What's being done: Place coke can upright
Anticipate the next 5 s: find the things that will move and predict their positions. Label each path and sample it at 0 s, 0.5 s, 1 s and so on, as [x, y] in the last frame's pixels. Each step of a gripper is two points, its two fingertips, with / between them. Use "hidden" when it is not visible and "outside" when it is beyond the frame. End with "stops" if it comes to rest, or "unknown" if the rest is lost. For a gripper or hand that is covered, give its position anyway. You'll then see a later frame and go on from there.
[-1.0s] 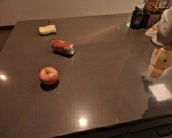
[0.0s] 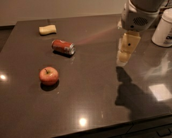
robot gripper: [121, 65]/[121, 43] [103, 61]/[104, 40] [84, 58]/[88, 38] [74, 58]/[79, 38] [64, 58]/[72, 37] [59, 57]/[70, 37] [56, 56]/[69, 37] [55, 56]/[68, 37] [53, 56]/[67, 38] [52, 57]/[64, 42] [51, 55]/[61, 42]

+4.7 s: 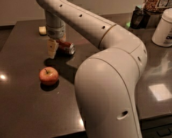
red coke can: [63, 47] [62, 46] [60, 45] [59, 43] [59, 43] [59, 42] [61, 40] [64, 37] [64, 37] [64, 38] [64, 40]
robot gripper: [52, 58]/[63, 43] [51, 54]/[59, 42] [49, 50]/[56, 40] [48, 46]/[54, 37] [48, 44]/[53, 34] [48, 42]/[54, 33] [51, 40]/[56, 30] [55, 37]/[59, 28] [56, 37]/[60, 27] [56, 38]/[60, 28] [57, 39]/[60, 30]

